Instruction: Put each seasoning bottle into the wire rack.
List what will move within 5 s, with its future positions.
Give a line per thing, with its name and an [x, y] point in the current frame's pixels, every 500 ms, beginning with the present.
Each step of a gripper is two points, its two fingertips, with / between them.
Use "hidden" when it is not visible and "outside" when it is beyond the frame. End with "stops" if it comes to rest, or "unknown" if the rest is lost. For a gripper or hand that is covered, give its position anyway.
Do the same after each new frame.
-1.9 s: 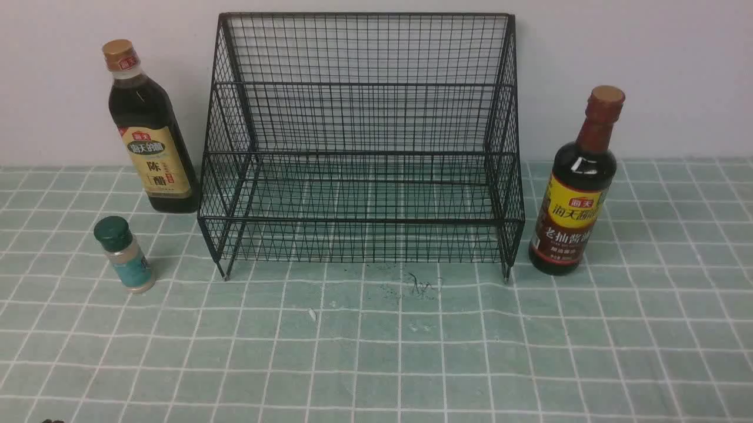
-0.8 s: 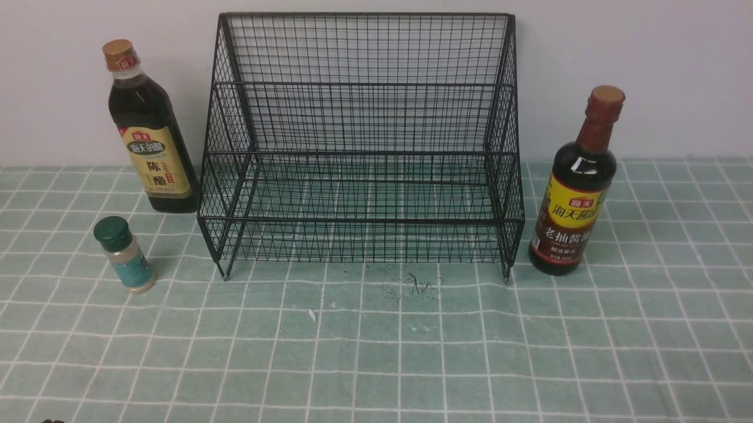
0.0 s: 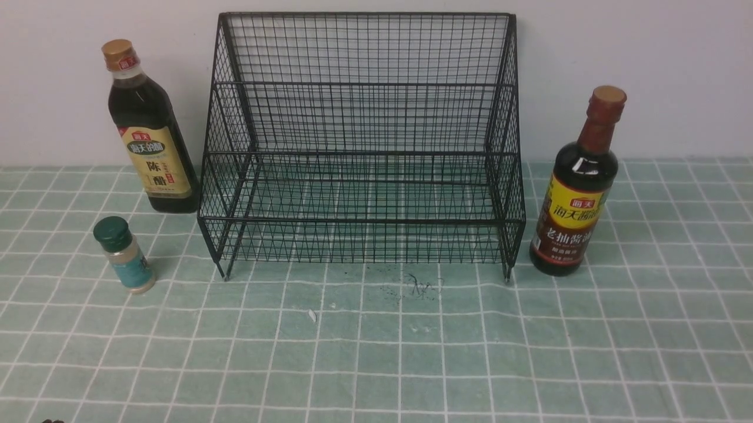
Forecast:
dark soy sauce bottle with red neck: [576, 188] [576, 188] [576, 188] [576, 188] [574, 189] [601, 194] [635, 145] [580, 85] [517, 92] [495, 154] [489, 164]
robot's right gripper: outside outside [616, 57]/[662, 49] [565, 108]/[612, 97] [572, 137]/[596, 131] [600, 135]/[625, 126] [648, 67]/[678, 57] outside [527, 6]/outside [492, 84]/[512, 75] [474, 83]/[501, 68]

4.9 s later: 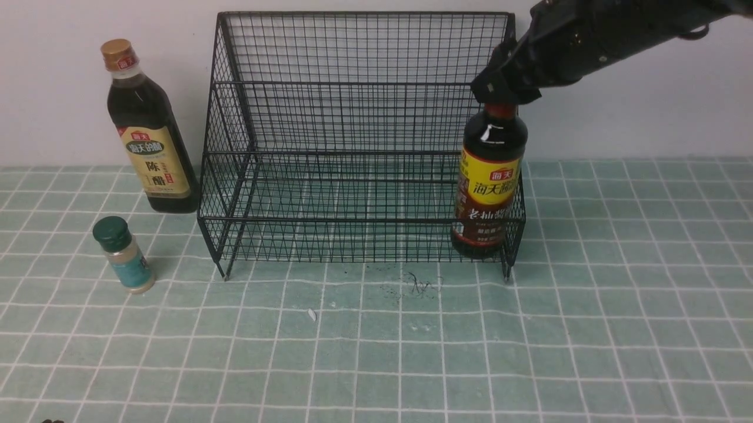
robot's left gripper: outside outside outside outside outside outside outside outside outside [19, 384]/[19, 384] outside
robot's right gripper: [476, 91]/[499, 78] outside outside outside outside outside outside stops

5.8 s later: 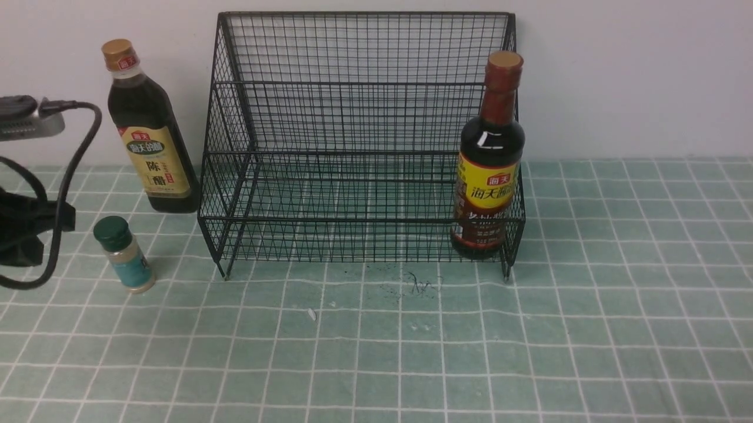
small green-capped shaker: [125, 255] [125, 255] [125, 255] [124, 251] [131, 201] [189, 155] [250, 172] [255, 188] [260, 205] stops
robot's left gripper: [30, 255]/[31, 255] [52, 216]/[99, 217] [80, 225]/[131, 223] [102, 246]/[134, 244] [76, 178]/[109, 177] [181, 119]/[212, 120] [239, 173]/[266, 177] [240, 196]/[271, 202] [208, 106]/[250, 117] outside outside

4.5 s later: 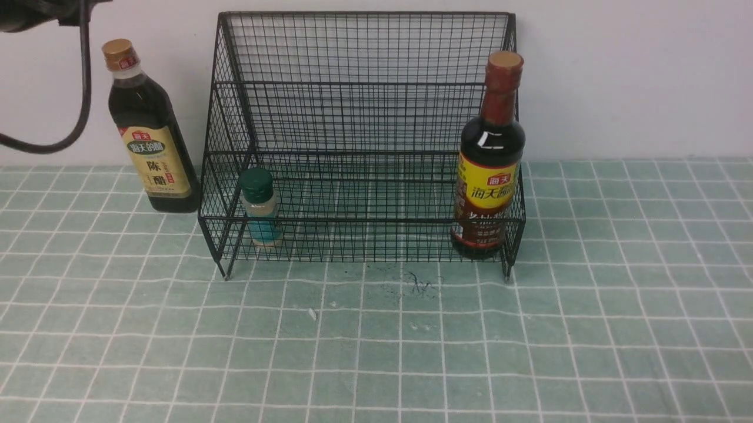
vinegar bottle with beige label: [149, 133] [149, 133] [149, 133] [145, 116] [141, 99] [130, 58] [162, 10] [229, 27] [250, 75] [265, 106] [276, 124]
robot's left gripper: outside outside [83, 16]/[140, 16] [106, 56]/[158, 58] [123, 66]/[154, 66] outside outside outside outside [243, 14]/[271, 12] [254, 44]/[281, 43]

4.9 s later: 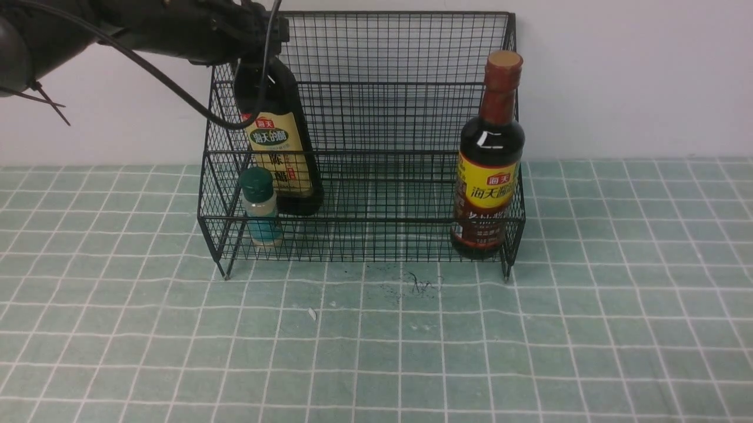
vinegar bottle with beige label: [275, 123] [279, 126] [284, 128] [295, 128] stops
robot's left gripper: [253, 42]/[280, 41] [255, 49]/[286, 50] [249, 26]/[283, 28] outside outside outside outside outside outside stops

